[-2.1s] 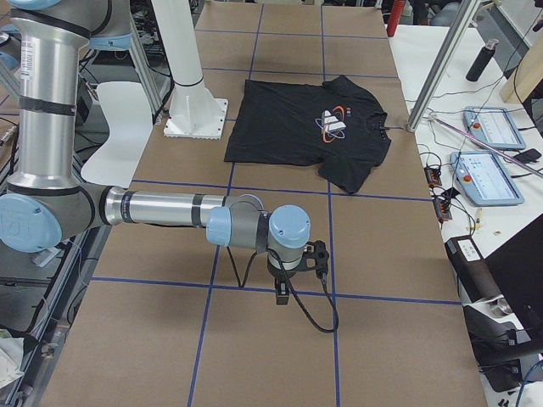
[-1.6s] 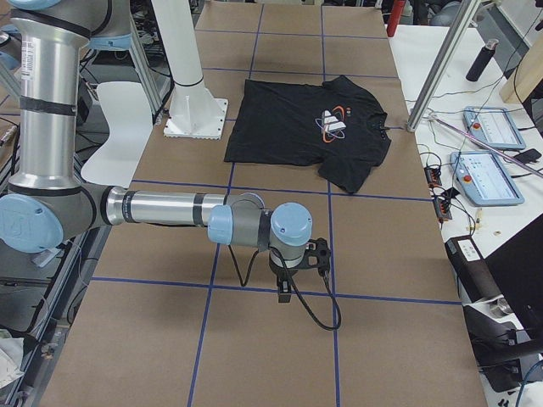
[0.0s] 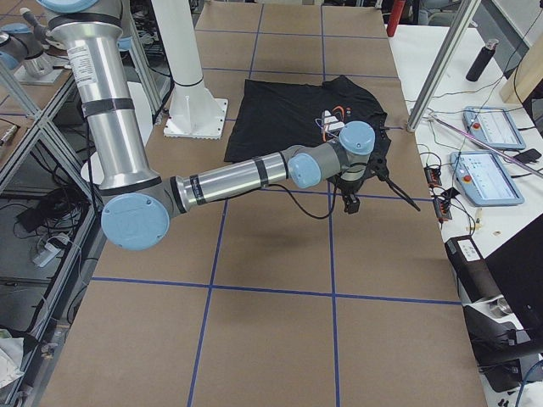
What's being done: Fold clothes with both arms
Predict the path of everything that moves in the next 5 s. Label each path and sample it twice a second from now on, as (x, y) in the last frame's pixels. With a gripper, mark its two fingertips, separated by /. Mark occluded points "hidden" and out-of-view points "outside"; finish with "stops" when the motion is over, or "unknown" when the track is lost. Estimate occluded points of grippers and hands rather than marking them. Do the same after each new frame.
robot's left gripper: outside outside (344, 5)/(341, 11) stops
robot's right gripper: (338, 187)/(347, 210) (346, 177)/(356, 198) (349, 172)/(359, 191) (354, 171)/(364, 189) (349, 178)/(358, 194) (349, 185)/(355, 195) (350, 187)/(354, 196) (354, 190)/(354, 190) (359, 174)/(359, 174) (355, 141)/(355, 141) (358, 129)/(358, 129)

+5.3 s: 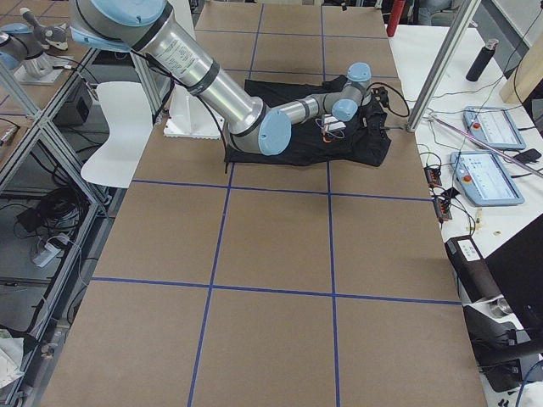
robot's right gripper: (362, 127)/(362, 128) (361, 125)/(361, 126) (362, 114)/(365, 123) (364, 118)/(367, 136) (357, 135)/(360, 153) (349, 145)/(352, 159) (349, 150)/(351, 162) (350, 151)/(352, 160) (349, 153)/(350, 158) (352, 151)/(352, 151) (345, 136)/(346, 137)

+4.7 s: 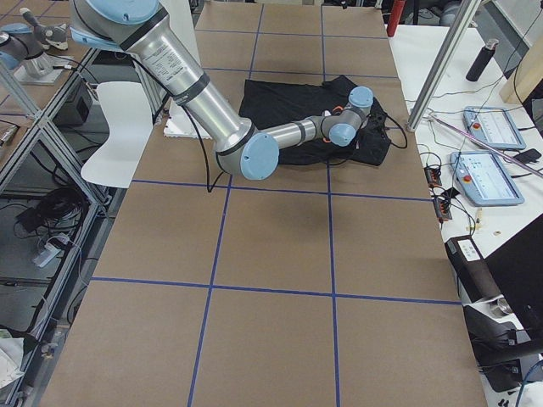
robot's left gripper: (348, 4)/(344, 9) (347, 4)/(344, 9) (347, 5)/(343, 9) (347, 5)/(344, 9) (346, 15)/(343, 19) (346, 40)/(345, 43) (344, 55)/(343, 59) (346, 63)/(346, 67) (347, 69)/(347, 73) (346, 71)/(346, 76) (344, 73)/(345, 77)
robot's right gripper: (352, 146)/(352, 146) (339, 133)/(339, 133) (329, 128)/(330, 130) (327, 119)/(330, 132) (337, 106)/(341, 124) (342, 95)/(344, 114) stops

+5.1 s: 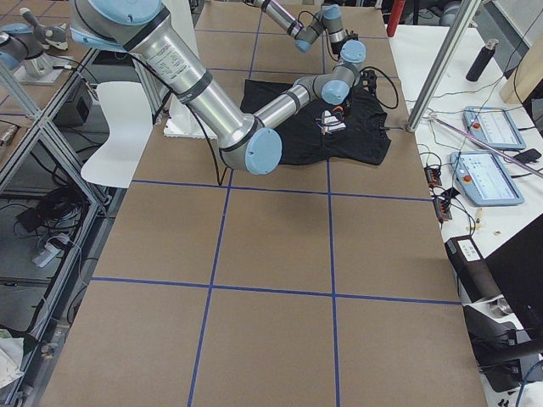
robot's left gripper: (344, 73)/(344, 77) (343, 75)/(343, 79) (343, 75)/(343, 79) (342, 76)/(343, 79) (343, 77)/(343, 77) (344, 76)/(344, 76) (339, 83)/(339, 83) (339, 101)/(339, 101) (342, 103)/(343, 103) (347, 102)/(347, 102) (346, 101)/(350, 102)

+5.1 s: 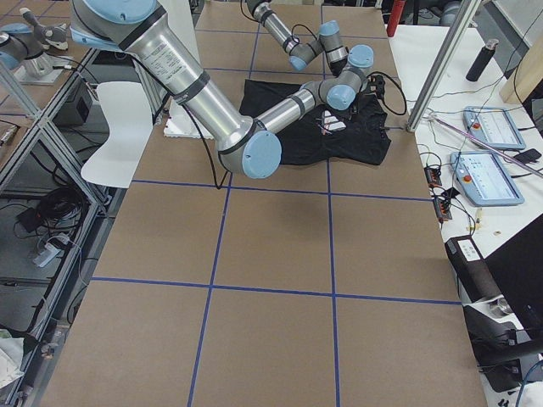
robot's left gripper: (346, 99)/(351, 100) (338, 90)/(344, 91) (318, 67)/(323, 67) (299, 54)/(303, 53) (281, 59)/(286, 58) (263, 68)/(267, 68) (253, 75)/(257, 77) (249, 78)/(253, 80) (247, 82)/(251, 85) stops
robot's right gripper: (349, 102)/(351, 121) (343, 101)/(344, 120) (325, 114)/(323, 135) (298, 125)/(295, 145) (283, 129)/(279, 149) (268, 130)/(263, 150) (264, 130)/(260, 149) stops

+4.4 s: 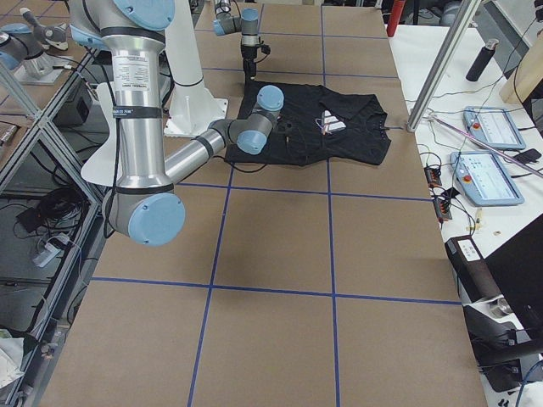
robot's right gripper: (262, 130)/(258, 150) (262, 129)/(258, 149) (262, 129)/(258, 149) (262, 129)/(258, 149) (260, 131)/(256, 151) (251, 134)/(246, 152) (241, 138)/(237, 155) (237, 143)/(233, 160) (235, 146)/(231, 163) (234, 148)/(231, 163) (233, 152)/(231, 161)

